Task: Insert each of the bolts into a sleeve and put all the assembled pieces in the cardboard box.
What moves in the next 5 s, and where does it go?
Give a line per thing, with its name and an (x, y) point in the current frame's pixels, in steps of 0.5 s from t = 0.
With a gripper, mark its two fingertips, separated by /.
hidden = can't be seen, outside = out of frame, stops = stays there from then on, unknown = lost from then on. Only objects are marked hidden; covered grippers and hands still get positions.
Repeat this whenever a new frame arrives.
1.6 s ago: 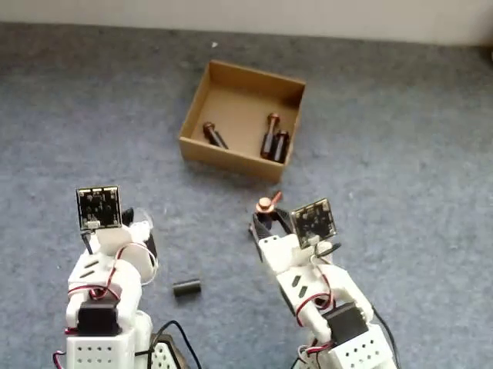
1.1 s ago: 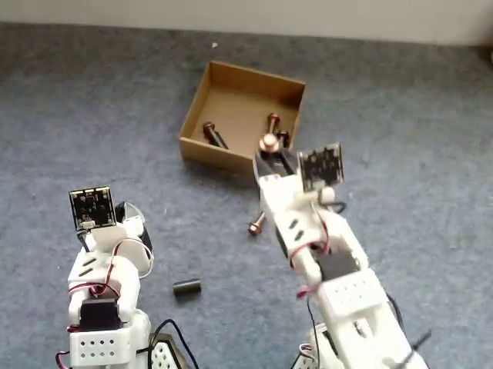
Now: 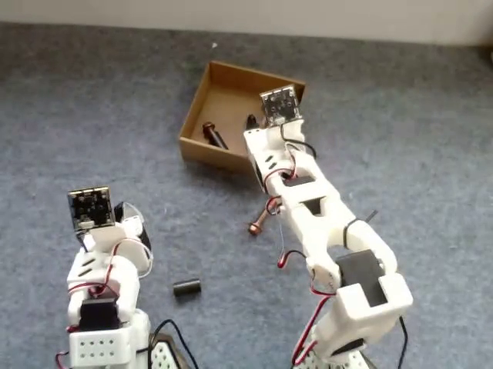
black sleeve: (186, 288) hidden hidden hidden hidden hidden hidden hidden hidden (289, 222) (308, 216)
left gripper: (122, 203)/(127, 204) (102, 203)/(107, 203) (82, 203)/(87, 203) (62, 203)/(67, 202) (28, 214)/(33, 213) (28, 214)/(33, 213) (29, 214)/(33, 213) (30, 213)/(35, 212) (60, 205)/(65, 203) (131, 186)/(137, 185) (174, 189)/(181, 191)
right gripper: (251, 116)/(276, 112) (228, 169)/(247, 161) (205, 222)/(219, 209) (182, 275)/(190, 258) (181, 284)/(191, 264) (184, 292)/(190, 274) (186, 291)/(190, 275) (194, 271)/(201, 257) (230, 245)/(241, 235) (281, 227)/(298, 224) (298, 217)/(316, 219)

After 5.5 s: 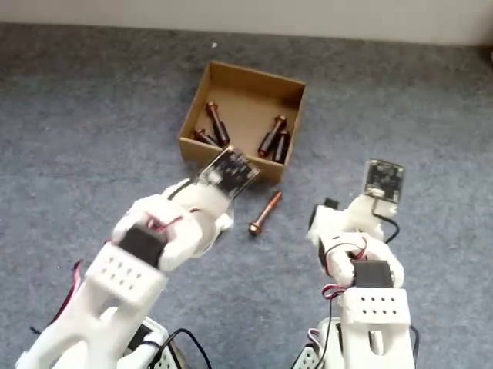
copper bolt: (265, 214) hidden hidden (265, 214) (259, 213) (257, 206) (228, 185) (207, 191) (190, 204) (192, 213) (193, 217)
black sleeve: (329, 208) (344, 203) (350, 203) stops
left gripper: (215, 194)/(224, 199) (243, 203)/(256, 212) (257, 207)/(269, 216) (260, 209)/(270, 214) (257, 206)/(265, 211) (255, 197)/(263, 201) (223, 176)/(231, 176) (197, 184)/(204, 181) (176, 201)/(180, 194) (171, 204)/(181, 190) (172, 205)/(183, 199)
right gripper: (318, 206)/(336, 213) (334, 199)/(351, 209) (340, 198)/(356, 209) stops

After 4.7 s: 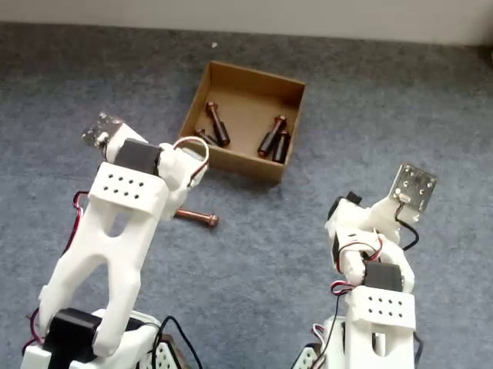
copper bolt: (193, 217) (193, 217) (193, 217) (193, 217) (193, 217) hidden hidden hidden (189, 180) (201, 188) (211, 194)
black sleeve: (350, 202) (350, 202) (350, 202) (350, 202) (350, 202) (350, 202) (349, 209) (331, 209) (288, 210) (237, 221) (230, 222)
left gripper: (169, 205)/(182, 188) (173, 205)/(184, 207) (177, 204)/(186, 227) (181, 205)/(189, 236) (192, 208)/(200, 232) (200, 213)/(201, 223) (192, 199)/(195, 206) (188, 185)/(196, 189) (180, 175)/(194, 174) (184, 177)/(201, 173) (195, 181)/(212, 178)
right gripper: (340, 198)/(356, 208) (340, 198)/(356, 208) (340, 198)/(356, 208) (340, 198)/(356, 208) (340, 198)/(356, 208) (340, 198)/(356, 208) (338, 205)/(355, 214) (320, 205)/(339, 211) (277, 208)/(296, 207) (226, 220)/(244, 210) (218, 223)/(237, 209)

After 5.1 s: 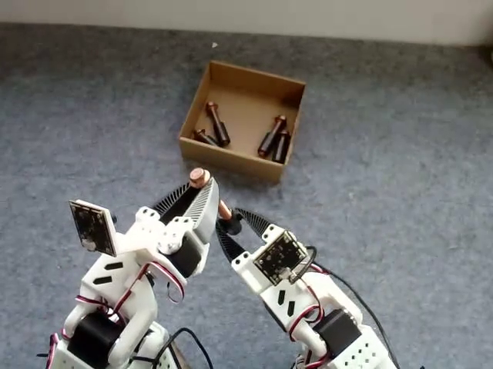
copper bolt: (212, 194) (212, 195) (228, 202) (244, 208) (261, 211) (281, 198) (276, 174) (272, 149) (253, 123) (235, 110) (229, 106)
black sleeve: (230, 222) (230, 222) (239, 220) (249, 217) (260, 213) (280, 202) hidden hidden (246, 128) (230, 117) (225, 113)
copper bolt in black sleeve: (271, 137) (271, 137) (271, 137) (271, 137) (271, 137) (271, 137) hidden hidden (265, 139) (259, 138) (257, 138)
left gripper: (196, 181)/(213, 178) (195, 181)/(212, 178) (184, 188)/(210, 186) (173, 195)/(208, 194) (162, 204)/(197, 204) (147, 219)/(153, 219) stops
right gripper: (218, 223)/(236, 209) (218, 223)/(236, 209) (227, 220)/(246, 207) (237, 216)/(256, 206) (248, 211)/(268, 203) (269, 199)/(290, 193) (263, 178)/(284, 171) (257, 156)/(279, 149) (260, 127)/(281, 123) (276, 163)/(286, 160) (284, 173)/(292, 171)

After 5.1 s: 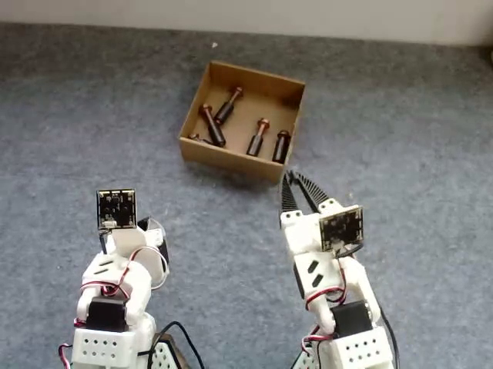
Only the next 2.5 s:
left gripper: (147, 219)/(153, 219) (146, 223)/(152, 223) (141, 254)/(146, 254) (141, 257)/(146, 258) (141, 261)/(146, 262) (141, 263)/(146, 264)
right gripper: (286, 173)/(293, 171) (288, 217)/(294, 215) (307, 261)/(313, 260) stops

